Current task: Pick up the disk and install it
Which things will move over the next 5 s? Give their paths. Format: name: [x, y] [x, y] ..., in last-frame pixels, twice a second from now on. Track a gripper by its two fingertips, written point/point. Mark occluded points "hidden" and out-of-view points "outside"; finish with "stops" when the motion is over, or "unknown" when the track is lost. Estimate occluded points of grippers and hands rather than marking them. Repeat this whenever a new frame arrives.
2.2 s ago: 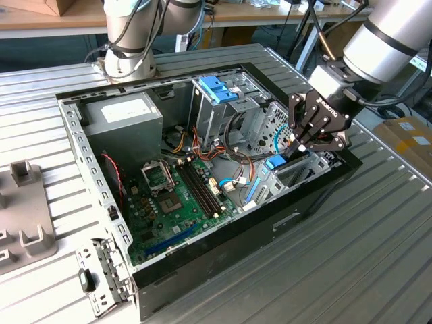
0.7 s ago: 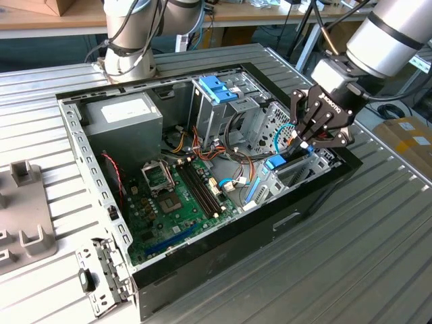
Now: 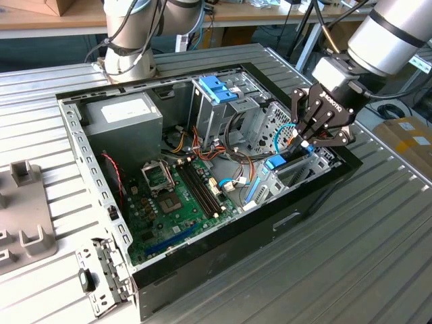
gripper: [296, 147]/[296, 147] [296, 146]/[296, 146] [297, 145]/[297, 145] [297, 145]/[297, 145] [298, 144]/[298, 144] [298, 143]/[298, 143] [299, 142]/[299, 142] [299, 141]/[299, 142] [300, 141]/[300, 141] stops

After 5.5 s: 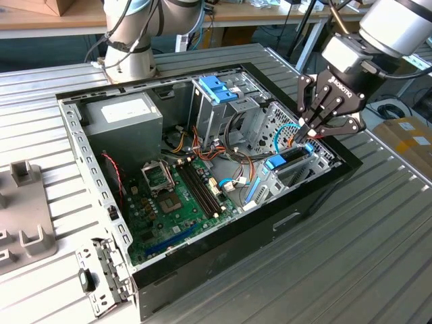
gripper: [302, 138]/[302, 138] [302, 137]/[302, 137] [302, 136]/[302, 136] [303, 135]/[303, 135] [304, 134]/[304, 134] [304, 133]/[304, 133] [305, 133]/[305, 133] [305, 133]/[305, 133] [311, 130]/[311, 130] [317, 128]/[317, 128] [322, 126]/[322, 126]

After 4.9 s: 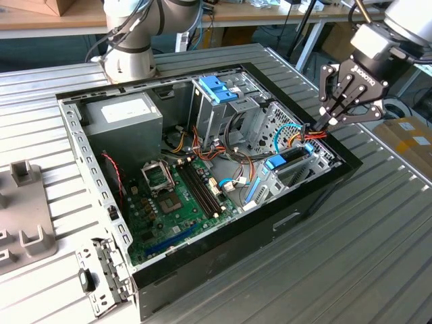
gripper: [321, 126]/[321, 126] [324, 125]/[324, 125] [325, 125]/[325, 125] [325, 125]/[325, 125] [325, 125]/[325, 125] [326, 125]/[326, 125] [327, 127]/[327, 127] [330, 127]/[330, 127] [333, 126]/[333, 126] stops

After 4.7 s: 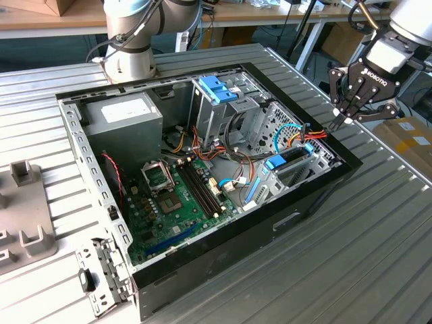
gripper: [335, 125]/[335, 125] [334, 124]/[336, 126] [329, 119]/[343, 130] [328, 120]/[343, 130] [328, 122]/[343, 131] [326, 126]/[341, 134] [324, 126]/[339, 134] [322, 127]/[337, 134] [322, 127]/[337, 134] [326, 130]/[333, 133] [328, 130]/[331, 132]

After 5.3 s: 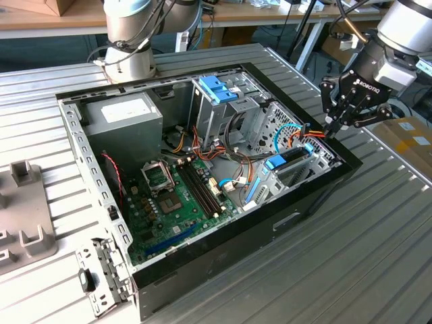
multicoloured SATA power cable: [308, 135] [307, 135] [305, 136] [303, 136] [301, 137] [299, 137] [298, 137] [296, 138] stops
gripper: [328, 130]/[331, 132] [327, 130]/[331, 132] [326, 131]/[329, 132] [323, 132]/[327, 134] [320, 133]/[323, 135] [318, 134]/[321, 136] [317, 135]/[320, 136] [315, 135]/[319, 137] [314, 136]/[318, 137] stops

